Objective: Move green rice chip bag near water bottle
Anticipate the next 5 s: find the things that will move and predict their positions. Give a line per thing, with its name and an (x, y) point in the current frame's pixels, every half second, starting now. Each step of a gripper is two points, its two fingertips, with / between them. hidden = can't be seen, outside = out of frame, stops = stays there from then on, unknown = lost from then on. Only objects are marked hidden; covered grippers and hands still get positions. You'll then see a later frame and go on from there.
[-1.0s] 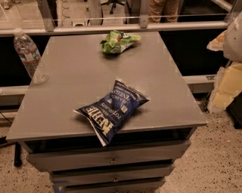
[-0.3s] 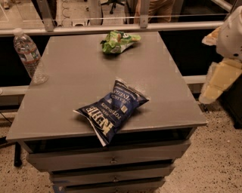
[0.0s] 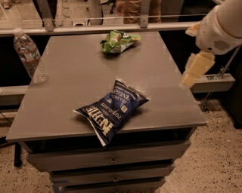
green rice chip bag: (119, 42) (119, 42) (119, 42) (119, 42) (119, 42) (119, 42) (119, 42) (119, 42) (119, 42) (116, 42) (113, 43)
robot gripper with yellow fingers: (183, 86)/(186, 32) (164, 74)/(173, 24) (164, 73)/(175, 23) (150, 66)/(168, 22) (134, 55)/(154, 18) (119, 48)/(139, 17) (106, 46)/(126, 18) (103, 48)/(123, 21) (101, 50)/(119, 25) (101, 47)/(112, 30) (101, 47)/(108, 33)

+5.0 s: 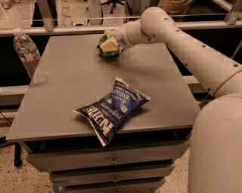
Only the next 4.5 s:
green rice chip bag: (113, 43) (108, 33) (95, 30) (79, 31) (70, 37) (68, 46) (65, 54) (66, 61) stops
robot gripper with yellow fingers: (101, 47)/(108, 33) (98, 34)/(104, 22) (87, 30)/(93, 18) (72, 31)/(76, 18) (64, 38)/(68, 25) (62, 47)/(66, 33) (59, 55)/(62, 41) (59, 65)/(63, 39) (61, 73)/(70, 30) (68, 71)/(80, 28)

